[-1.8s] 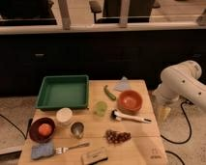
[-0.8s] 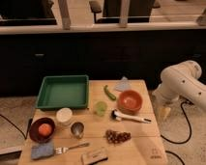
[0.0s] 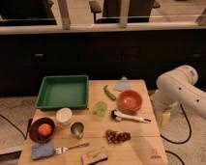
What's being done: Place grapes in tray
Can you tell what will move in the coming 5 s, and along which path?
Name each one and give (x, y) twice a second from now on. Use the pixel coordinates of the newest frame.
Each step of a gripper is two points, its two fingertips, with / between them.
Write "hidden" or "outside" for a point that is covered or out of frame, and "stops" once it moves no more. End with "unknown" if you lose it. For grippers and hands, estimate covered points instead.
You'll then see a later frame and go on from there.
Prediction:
robot's right gripper: (161, 125)/(152, 102) (161, 129)/(149, 105) (160, 133)/(147, 109) (160, 137)/(145, 113) (158, 139)/(142, 115) (156, 141)/(139, 118) (154, 143)/(136, 120) (150, 144)/(132, 122) (147, 144)/(129, 123) (143, 145)/(125, 125) (141, 147)/(123, 127)

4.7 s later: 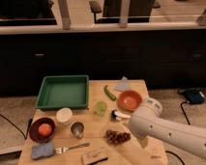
robot's right gripper: (142, 146)/(124, 126) (139, 147)/(121, 128) (137, 148)/(119, 130) (136, 149)/(118, 131) (135, 149)/(117, 132) (134, 149)/(116, 132) (134, 150)/(115, 133) (134, 150)/(115, 134) (134, 149)/(115, 134) stops

